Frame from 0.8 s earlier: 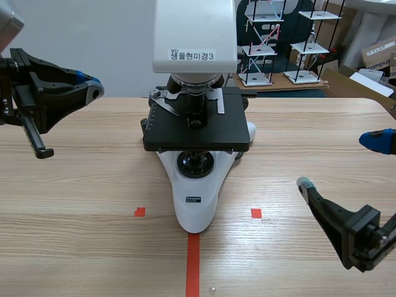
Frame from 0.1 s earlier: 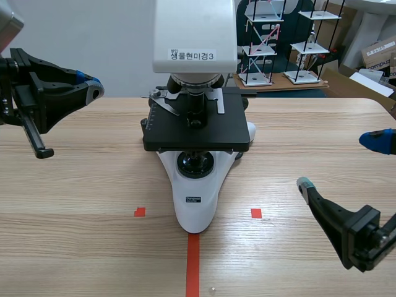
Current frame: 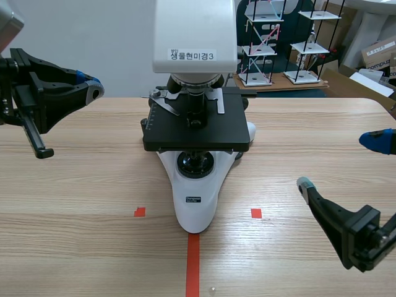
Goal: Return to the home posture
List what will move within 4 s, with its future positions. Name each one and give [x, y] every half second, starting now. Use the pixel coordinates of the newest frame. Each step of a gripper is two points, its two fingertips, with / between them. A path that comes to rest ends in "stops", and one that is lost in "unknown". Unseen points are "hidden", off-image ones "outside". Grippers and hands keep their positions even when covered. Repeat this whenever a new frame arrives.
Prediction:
robot's left gripper: [98, 87]/[98, 87] [98, 87]/[98, 87] [67, 107]/[67, 107] outside/[15, 190] outside/[11, 219] outside/[7, 215] stops

